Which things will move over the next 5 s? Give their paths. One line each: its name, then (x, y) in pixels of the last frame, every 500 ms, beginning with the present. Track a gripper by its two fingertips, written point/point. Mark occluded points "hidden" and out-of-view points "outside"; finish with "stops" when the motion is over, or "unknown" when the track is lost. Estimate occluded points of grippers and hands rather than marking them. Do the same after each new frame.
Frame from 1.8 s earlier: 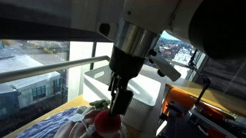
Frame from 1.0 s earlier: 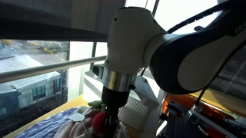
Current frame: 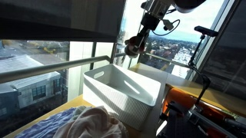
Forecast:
red plush toy with green leaves: (135, 46) (140, 58) (137, 64) (124, 86) hidden hidden hidden hidden hidden hidden (119, 94)
pale peach cloth: (91, 126) (91, 126) (91, 126) (91, 126) (91, 126) (91, 126) (91, 131) (91, 131) (91, 122) (108, 86) (128, 43)
gripper: (136, 51)/(134, 52) (142, 61)/(141, 62) (139, 67)/(137, 69) (129, 50)/(124, 55) (117, 53)/(111, 61) (103, 102)/(99, 126) (99, 131)/outside (97, 136)/outside (99, 122)/(99, 125) (109, 81)/(109, 81) (129, 36)/(129, 36)

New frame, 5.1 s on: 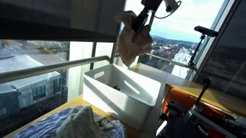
pale peach cloth: (134, 38) (130, 56) (126, 74) (122, 89) (122, 89) hidden hidden hidden (122, 89) hidden (122, 89)
cream knitted towel: (83, 124) (83, 124) (83, 124) (83, 124) (83, 124) (83, 124) hidden (81, 133) (71, 123) (66, 80) (95, 38)
purple patterned cloth: (66, 127) (66, 127) (66, 127) (66, 127) (66, 127) (66, 128) (66, 129) (66, 129) (69, 128) (46, 85) (80, 32)
bright pink cloth: hidden hidden hidden hidden hidden hidden hidden hidden (111, 133) (116, 84) (130, 30)
gripper: (134, 36)/(134, 36) (135, 58)/(135, 58) (133, 53)/(130, 55) (118, 53)/(114, 62) (102, 102)/(101, 126) outside outside outside (87, 124)/(87, 124) (91, 50)/(91, 50) outside

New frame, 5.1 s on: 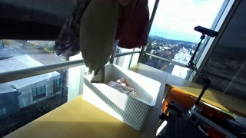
cream knitted towel: (99, 33) (118, 49) (123, 59) (123, 68) (124, 76) (124, 84) (124, 84) (124, 84) (124, 84) hidden (124, 84)
purple patterned cloth: (85, 25) (111, 47) (117, 60) (119, 70) (120, 80) (119, 88) (119, 88) hidden hidden hidden (119, 88)
bright pink cloth: (132, 23) (142, 42) (143, 60) (141, 76) (140, 87) hidden hidden hidden hidden hidden hidden
dark teal cloth: hidden hidden hidden hidden hidden hidden hidden hidden hidden (60, 129) (60, 107)
gripper: outside (133, 24)/(133, 24) (138, 50)/(138, 50) (135, 60)/(135, 60) (132, 50)/(130, 53) (118, 55)/(116, 66) (109, 115)/outside outside outside outside (86, 79)/(86, 80)

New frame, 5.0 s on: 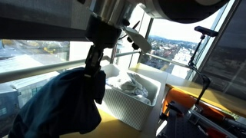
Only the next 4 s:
cream knitted towel: (124, 84) (124, 85) (125, 87) (126, 88) (126, 90) stops
dark teal cloth: (60, 107) (83, 93) (107, 78) (129, 65) (127, 75) (126, 78) stops
gripper: (86, 79)/(86, 80) (110, 18)/(110, 18) (137, 32)/(137, 32) (142, 51)/(142, 51) (137, 63)/(137, 63) (137, 59)/(135, 62) (145, 50)/(143, 53) (150, 53)/(150, 57) (150, 53)/(150, 57)

